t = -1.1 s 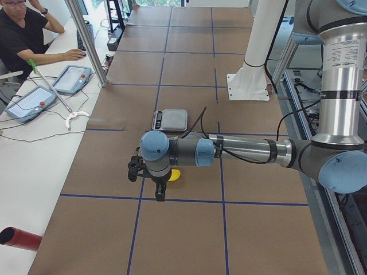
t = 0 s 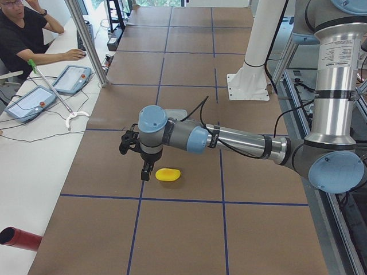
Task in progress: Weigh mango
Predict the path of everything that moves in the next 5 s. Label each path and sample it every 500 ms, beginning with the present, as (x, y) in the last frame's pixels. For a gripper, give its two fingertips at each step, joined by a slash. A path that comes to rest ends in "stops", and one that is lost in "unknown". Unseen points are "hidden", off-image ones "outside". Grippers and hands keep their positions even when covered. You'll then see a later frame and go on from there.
yellow mango: (168, 175) (168, 175) (168, 175) (168, 175) (169, 170) (171, 161) (172, 153) (172, 139) (171, 124) (170, 110) (170, 113)
black robot gripper: (144, 180)/(147, 175) (151, 177)/(153, 171) (156, 179)/(158, 172) (161, 182)/(163, 173) (164, 178)/(166, 169) (165, 169)/(167, 161) (167, 160)/(168, 153) (167, 146)/(168, 139) (166, 129)/(168, 123) (166, 116)/(167, 109) (167, 118)/(168, 112)

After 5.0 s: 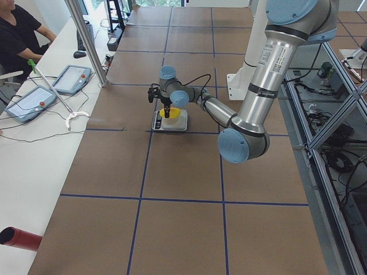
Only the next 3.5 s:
black robot gripper: (167, 118)/(168, 112) (164, 112)/(165, 107) (155, 113)/(155, 108) (138, 134)/(135, 130) (139, 187)/(137, 183) (144, 207)/(143, 201) (148, 211)/(147, 205) (148, 211)/(147, 205)

